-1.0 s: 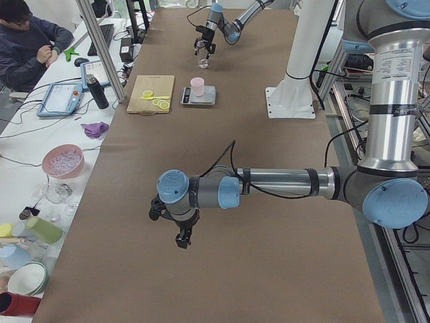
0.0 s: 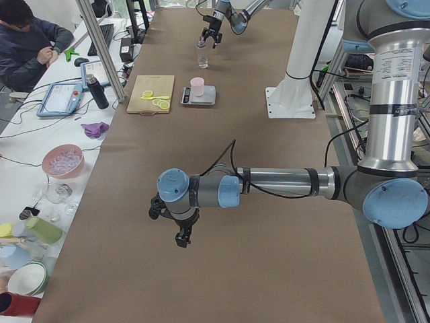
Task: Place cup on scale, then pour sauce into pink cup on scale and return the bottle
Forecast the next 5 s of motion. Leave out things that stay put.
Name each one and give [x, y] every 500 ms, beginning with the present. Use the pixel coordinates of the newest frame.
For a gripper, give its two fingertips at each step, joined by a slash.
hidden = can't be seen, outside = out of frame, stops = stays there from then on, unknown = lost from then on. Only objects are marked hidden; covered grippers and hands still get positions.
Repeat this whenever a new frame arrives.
robot's right gripper: [212, 49]/[203, 45] [209, 39]/[203, 35] [204, 28]/[202, 22] [200, 20]/[200, 14] [195, 15]/[195, 10] [198, 10]/[198, 4] [209, 10]/[210, 3] stops

